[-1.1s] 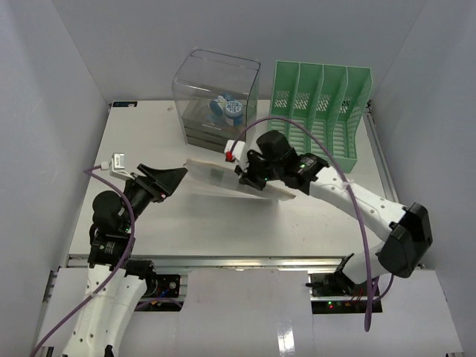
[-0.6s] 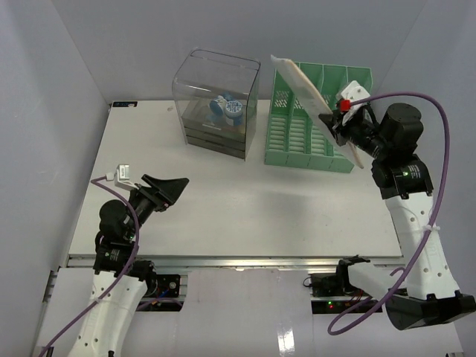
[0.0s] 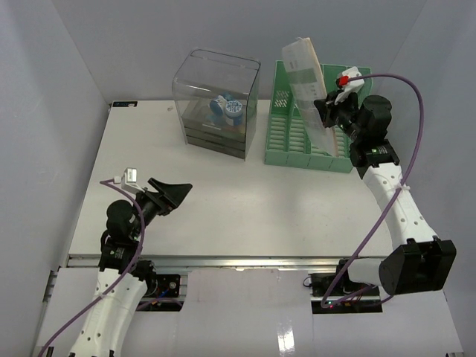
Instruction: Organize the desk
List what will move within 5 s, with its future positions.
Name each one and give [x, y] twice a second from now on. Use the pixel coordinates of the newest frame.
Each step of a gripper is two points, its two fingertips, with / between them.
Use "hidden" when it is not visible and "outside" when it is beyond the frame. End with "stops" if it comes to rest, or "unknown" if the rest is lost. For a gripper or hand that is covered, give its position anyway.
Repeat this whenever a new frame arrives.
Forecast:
translucent document pouch with papers: [310, 95] [318, 83] [309, 109] [305, 100] [303, 100] [294, 99] stops
robot's left gripper: [180, 191]/[190, 184] [180, 192]/[192, 185] [182, 195]/[193, 187] [183, 196]/[194, 188] [183, 195]/[195, 186] [185, 196]/[196, 188] [204, 171]/[217, 168] [278, 87]/[300, 92] [274, 90]/[297, 97] [281, 103]/[300, 111] [269, 106]/[291, 112]
robot's right gripper: [317, 100]/[317, 100] [321, 91]/[321, 91] [309, 117]/[309, 117] [305, 109]/[306, 109] [301, 124]/[305, 122] [303, 94]/[320, 86] [287, 96]/[304, 83] [306, 152]/[319, 136] [312, 164]/[322, 151] [312, 166]/[321, 153] [311, 168]/[320, 155]

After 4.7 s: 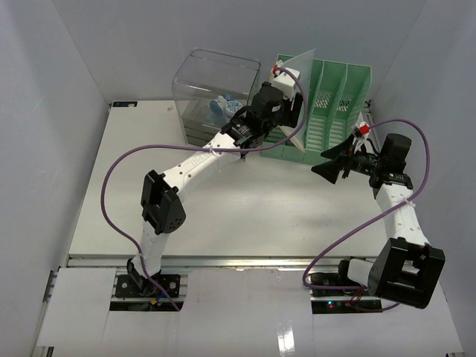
translucent document pouch with papers: [295, 99] [295, 99] [295, 99] [295, 99] [297, 98] [302, 93] [305, 90] [304, 94] [299, 97] [295, 97] [295, 97]
robot's left gripper: [278, 102]/[298, 109] [265, 104]/[287, 110] [266, 101]/[287, 105] [274, 98]/[283, 99] [284, 95]/[284, 95] [287, 94]/[287, 94] [300, 87]/[300, 87] [297, 103]/[297, 103] [292, 88]/[313, 101] [243, 115]/[264, 133] [194, 181]/[214, 196]
robot's right gripper: [312, 167]/[321, 153] [311, 168]/[320, 155] [313, 168]/[321, 155] [314, 170]/[323, 157] [316, 171]/[324, 158] [317, 171]/[325, 158] [317, 171]/[325, 159] [318, 172]/[326, 160] [316, 180]/[325, 167] [324, 183]/[341, 169] [328, 185]/[349, 178]

